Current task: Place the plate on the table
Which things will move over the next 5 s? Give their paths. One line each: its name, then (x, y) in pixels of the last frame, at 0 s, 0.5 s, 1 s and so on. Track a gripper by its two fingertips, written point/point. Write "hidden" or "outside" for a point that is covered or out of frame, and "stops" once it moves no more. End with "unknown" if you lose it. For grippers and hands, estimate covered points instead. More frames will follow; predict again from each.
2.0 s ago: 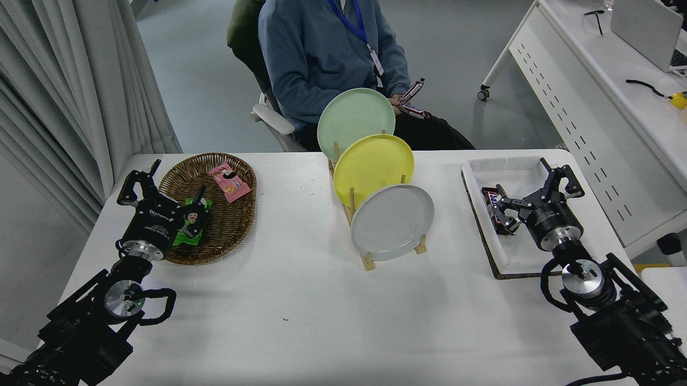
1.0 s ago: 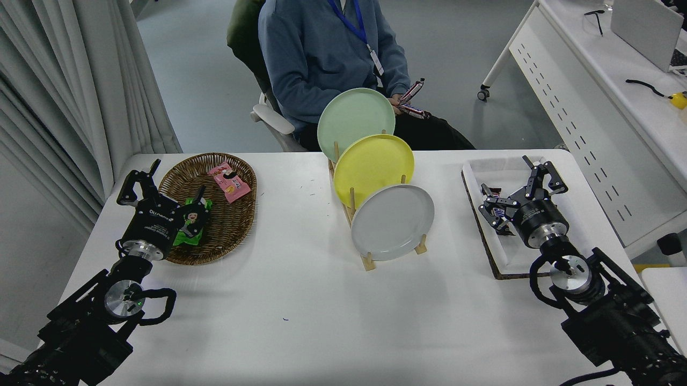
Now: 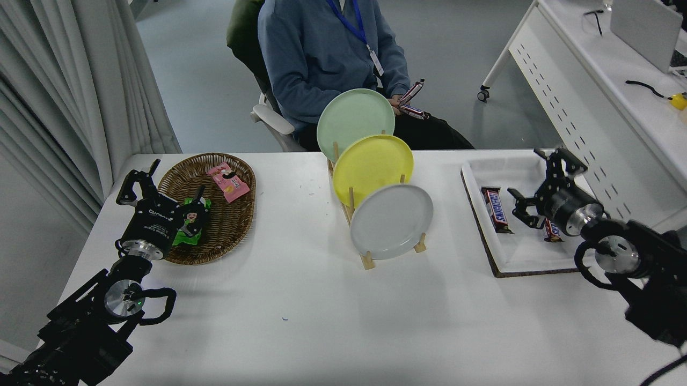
robot's right gripper: (541, 150)/(518, 187) (525, 146)/(516, 186) (497, 151)/(495, 193) (480, 136)/(474, 181) (460, 122)/(449, 167) (439, 137)/(427, 182) (419, 150)/(416, 196) (401, 145)/(402, 191) (388, 153)/(392, 197) (398, 154)/(402, 192) (401, 158)/(405, 188)

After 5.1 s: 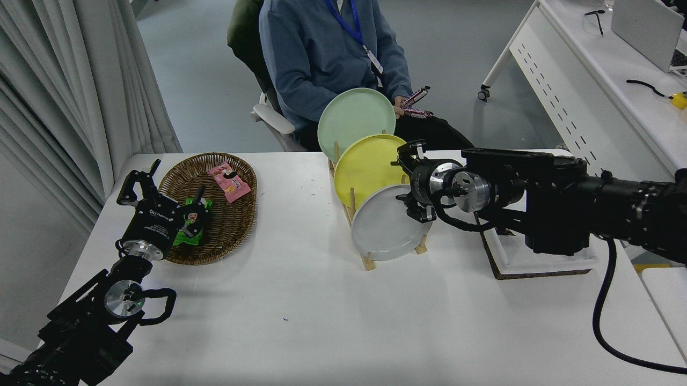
robot's right gripper: (399, 159)/(403, 189) (393, 172)/(395, 193) (401, 168)/(402, 186) (406, 166)/(408, 183) (408, 165)/(410, 181) (407, 168)/(409, 181) (404, 175)/(405, 187) (401, 176)/(402, 189) (400, 176)/(401, 185) (401, 169)/(401, 175) (403, 171)/(403, 172)

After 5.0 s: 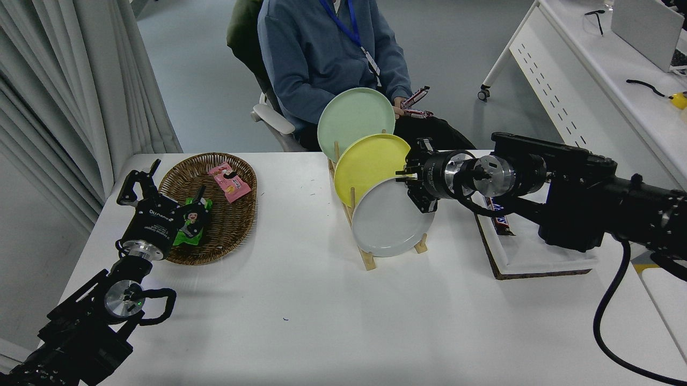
grey plate: (393, 217) (394, 199) (380, 173) (359, 140) (334, 160) (308, 215) (298, 276) (308, 309) (323, 316) (334, 322) (335, 323)
robot's right gripper: (403, 171)/(403, 172) (403, 157)/(403, 157) (390, 114)/(390, 114) (375, 79)/(375, 79) (359, 85)/(359, 85) (338, 157)/(338, 157) (329, 230)/(329, 230) (340, 269)/(340, 269) (359, 281)/(359, 281) (370, 290)/(370, 290) (372, 293)/(372, 293)

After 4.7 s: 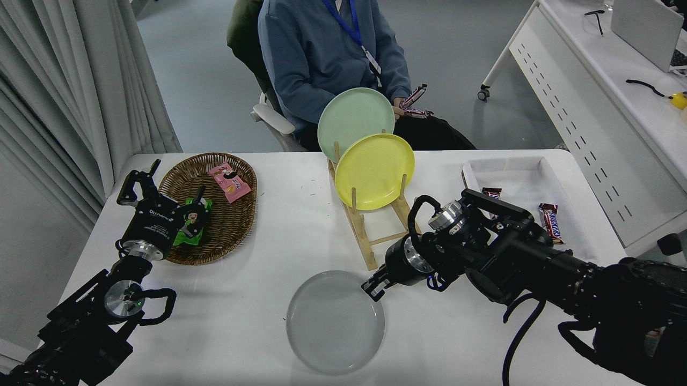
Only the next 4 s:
robot's right gripper: (372, 292)/(372, 292) (372, 293)/(372, 293) (375, 289)/(367, 297) (370, 267)/(348, 299) (322, 177)/(313, 224) (397, 65)/(369, 110) (510, 93)/(469, 122) (548, 139)/(504, 161) (546, 152)/(504, 174)

